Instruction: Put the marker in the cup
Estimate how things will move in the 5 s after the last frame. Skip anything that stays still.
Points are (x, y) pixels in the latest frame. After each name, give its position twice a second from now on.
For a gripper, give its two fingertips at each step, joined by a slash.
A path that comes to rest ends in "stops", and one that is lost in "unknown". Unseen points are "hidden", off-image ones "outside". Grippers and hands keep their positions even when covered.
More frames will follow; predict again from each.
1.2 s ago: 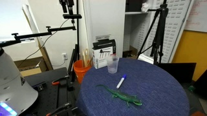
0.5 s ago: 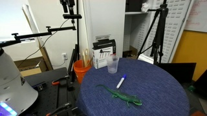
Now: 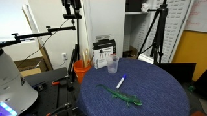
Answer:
gripper: (78, 18)/(70, 15) (83, 24)/(73, 21) (95, 38)/(84, 34) (106, 55)/(94, 48) (112, 64)/(99, 57) (117, 70)/(104, 63) (123, 78)/(109, 71) (126, 82)/(112, 76) (128, 85)/(115, 78) (125, 84)/(117, 80) (123, 81)/(120, 80)

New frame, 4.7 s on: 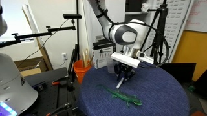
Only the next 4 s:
white marker with blue cap: (121, 82) (122, 80) (126, 75) (127, 64) (125, 53) (119, 50) (115, 51) (114, 56) (113, 62)
gripper: (123, 83)/(118, 80) (124, 81)/(121, 80) (129, 76)/(126, 74) (129, 64)/(127, 63) (128, 52)/(126, 51) (122, 47)/(120, 46) (119, 48)/(117, 48) (117, 51)/(114, 50) (118, 52)/(110, 48)

